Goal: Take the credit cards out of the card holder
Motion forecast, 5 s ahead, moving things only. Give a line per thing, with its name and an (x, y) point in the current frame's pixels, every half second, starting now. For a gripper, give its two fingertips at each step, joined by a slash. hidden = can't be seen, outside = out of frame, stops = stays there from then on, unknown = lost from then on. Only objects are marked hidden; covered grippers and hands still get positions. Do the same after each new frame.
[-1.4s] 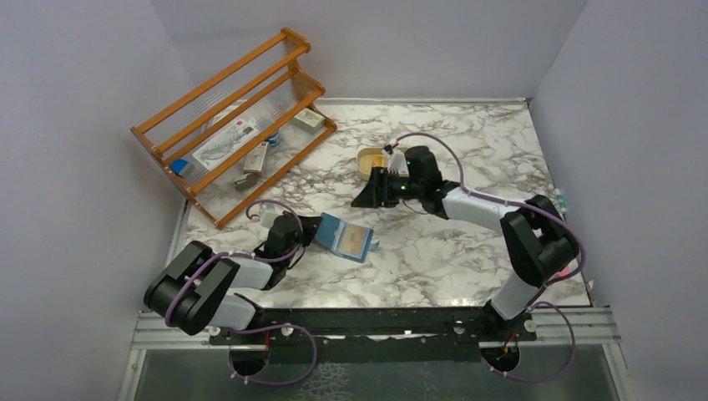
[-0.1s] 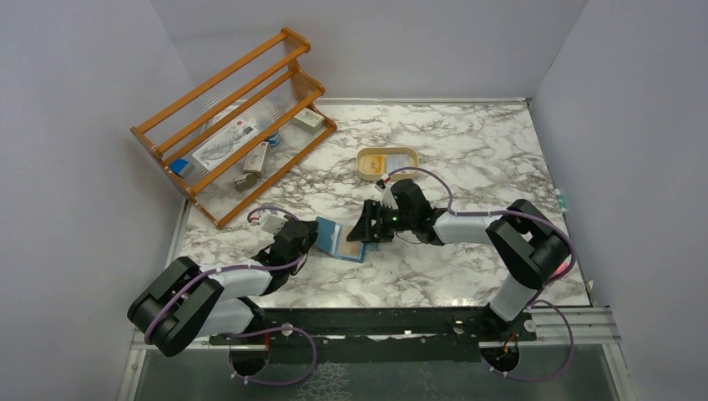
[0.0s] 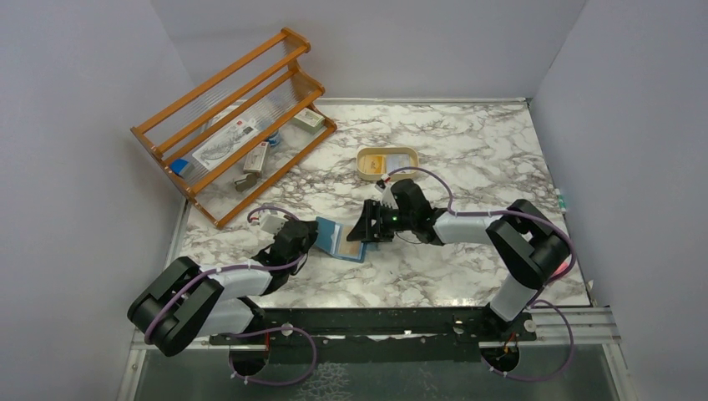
gold credit card: (350, 243) hidden hidden hidden hidden (327, 236) stops
robot's right gripper: (348, 238)/(361, 240) (347, 242)/(360, 243) (340, 241)/(353, 242) (323, 232)/(335, 233) (321, 235)/(334, 238) (337, 240)/(352, 242) (335, 239)/(349, 241) (326, 243)/(338, 247) (325, 245)/(337, 252) (328, 229)/(340, 236) (327, 235)/(340, 242)

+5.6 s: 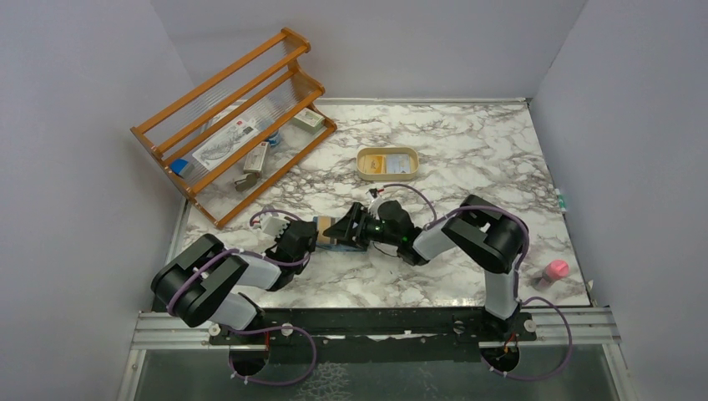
gold credit card: (326, 230) (326, 229) (325, 228) (334, 229) (344, 229) (358, 214) (373, 168) (372, 159) (370, 157) (372, 162) (373, 165)
robot's right gripper: (324, 233)/(335, 239) (318, 231)/(324, 237) (311, 227)/(317, 234) (319, 222)/(326, 230) (332, 229)/(336, 234) (353, 231)/(353, 231) (372, 156)/(372, 156) (368, 163)/(368, 164) (367, 168)/(367, 168) (367, 169)/(369, 170) (364, 157)/(381, 161)

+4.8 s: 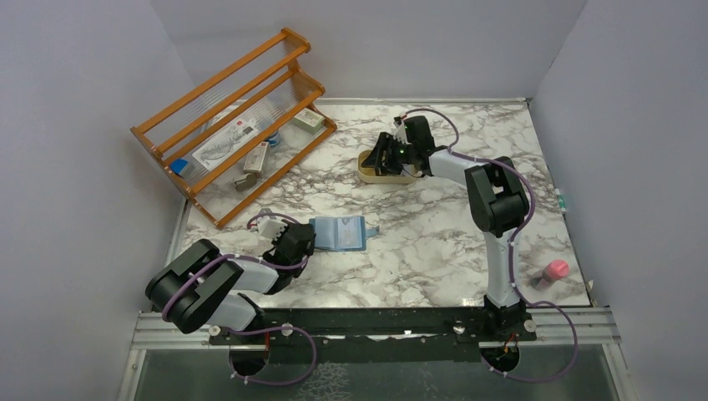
grey credit card with black stripe: (348, 233) (348, 233) (348, 233) (347, 233) (347, 233) (347, 233) (345, 232) (341, 232) (336, 231) (331, 231) (329, 231)
robot's right gripper: (362, 166)/(375, 170) (372, 140)/(392, 142) (347, 226)/(365, 226) (343, 223)/(361, 222) (346, 225)/(366, 223) (341, 233)/(360, 231) (337, 235)/(356, 233) (326, 232)/(344, 229) (335, 239)/(355, 236) (318, 227)/(335, 224) (318, 236)/(334, 235)

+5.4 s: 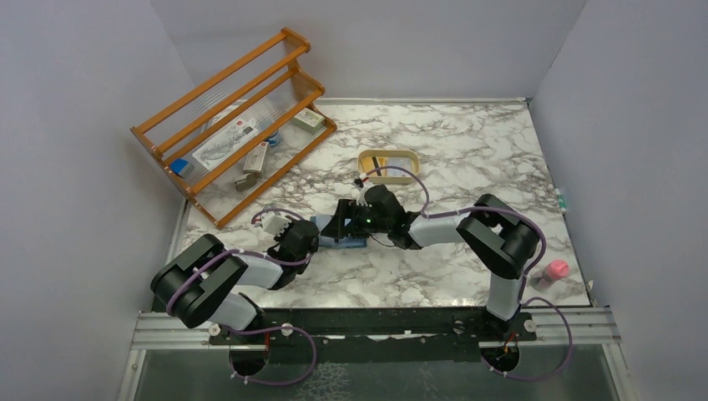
robot's right gripper: (323, 232)/(340, 231) (324, 230)/(342, 230) (319, 230)/(332, 232) (320, 226)/(327, 232) (313, 226)/(325, 235) (306, 228)/(313, 239) (304, 233)/(314, 242) (310, 233)/(320, 241) (321, 243)/(332, 247) (331, 244)/(337, 246) (341, 243)/(344, 244)

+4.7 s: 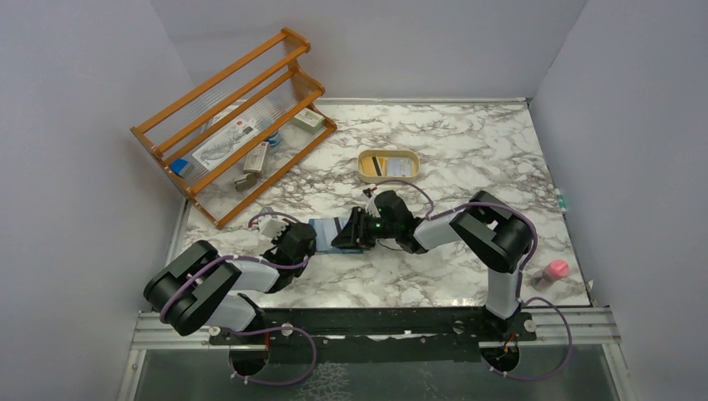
blue card holder: (336, 236) (336, 236) (336, 236) (336, 236) (336, 236) (336, 236) (336, 236) (337, 235) (339, 236) (350, 235) (361, 228)
grey credit card with black stripe: (333, 233) (340, 228) (351, 226) (380, 188) (396, 172) (399, 162) (402, 161) (398, 165) stops
robot's left gripper: (309, 226)/(309, 226) (309, 226)/(309, 226) (309, 226)/(309, 226) (309, 226)/(309, 226) (309, 226)/(309, 226) (309, 226)/(309, 226) (309, 225)/(309, 225) (310, 224)/(310, 224) (311, 224)/(311, 224) (324, 217)/(324, 217) (336, 210)/(336, 210)
robot's right gripper: (334, 242)/(341, 245) (342, 244)/(343, 245) (354, 241)/(354, 241) (380, 201)/(381, 201) (395, 188)/(395, 188) (398, 179)/(398, 179) (401, 176)/(402, 176) (400, 175)/(402, 177) (397, 163)/(408, 170) (401, 145)/(418, 151) (404, 163)/(421, 168)

